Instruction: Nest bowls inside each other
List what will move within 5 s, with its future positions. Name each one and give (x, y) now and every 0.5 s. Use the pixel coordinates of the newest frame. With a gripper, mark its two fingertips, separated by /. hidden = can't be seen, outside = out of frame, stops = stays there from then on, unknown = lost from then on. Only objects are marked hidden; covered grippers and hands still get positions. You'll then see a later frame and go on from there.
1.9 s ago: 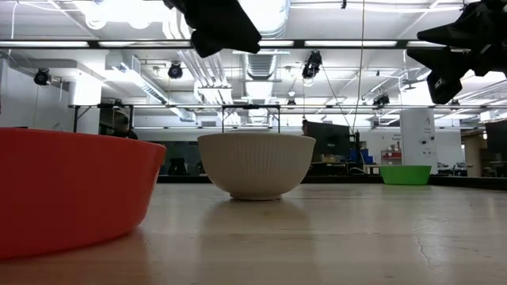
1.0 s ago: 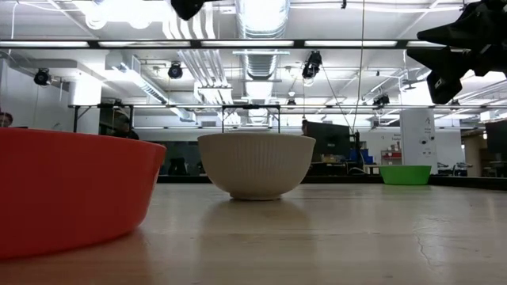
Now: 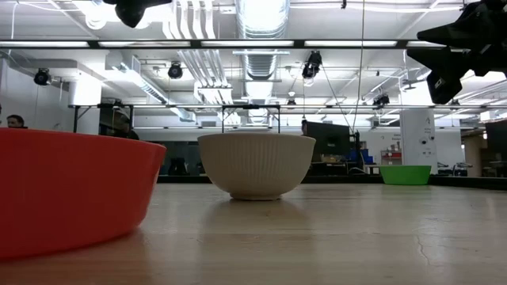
robot's left gripper: outside (162, 4)/outside (162, 4)/outside (163, 8)/(159, 1) (161, 34)/(157, 28) (148, 90)/(143, 88) (148, 111)/(142, 112) (155, 87)/(149, 90) stops

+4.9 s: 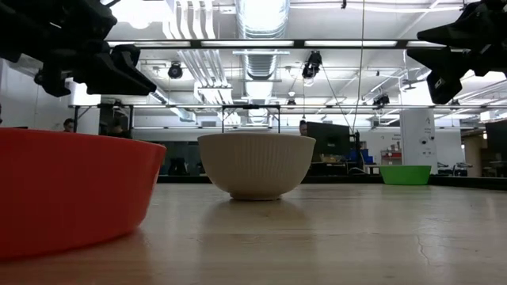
robot's right gripper: (416, 39)/(407, 53) (416, 38)/(407, 53) (407, 35)/(401, 50) (399, 9)/(397, 22) (393, 6)/(392, 20) outside outside outside outside outside outside

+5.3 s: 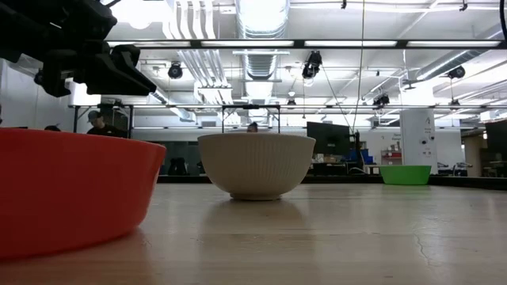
green bowl: hidden hidden hidden hidden hidden hidden hidden hidden (502, 8) (484, 4) (431, 5)
robot's right gripper: outside outside outside outside outside outside outside outside outside outside (439, 14)/(439, 14)

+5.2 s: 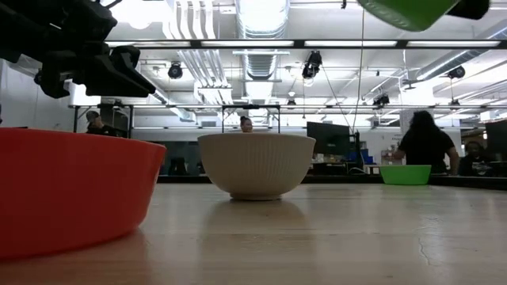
green bowl: (407, 6) (353, 23) (316, 53) (296, 73) (276, 92) (264, 106) (264, 114) (261, 145) (260, 145) hidden hidden
robot's right gripper: (410, 23)/(410, 23) (361, 49)/(361, 49) (328, 76)/(328, 76) (300, 91)/(300, 91) (287, 110)/(287, 110) (279, 125)/(279, 125) (282, 135)/(282, 135) (285, 163)/(285, 163) (284, 163)/(284, 163) (280, 155)/(286, 160) (275, 130)/(282, 137)

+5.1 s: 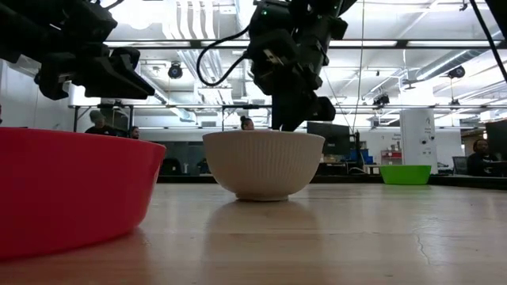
robot's right gripper: (275, 127)/(283, 134) (269, 99)/(276, 107) (282, 55)/(288, 63) (297, 51)/(302, 59) (305, 48)/(310, 55) (322, 44)/(327, 51) (338, 62)/(345, 68) (360, 89)/(368, 93) (383, 103)/(392, 105) (388, 126)/(397, 127) (383, 136)/(392, 137)

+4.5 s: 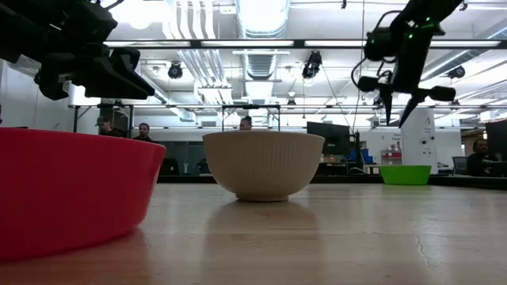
robot's right gripper: (388, 126)/(397, 127) (383, 136)/(392, 137) (388, 144)/(395, 144) (383, 148)/(395, 149) (385, 159)/(394, 160) (390, 166)/(399, 167) (389, 167)/(396, 168) (387, 164)/(394, 164) (380, 166)/(386, 166) (375, 164)/(382, 165) (373, 164)/(380, 165)

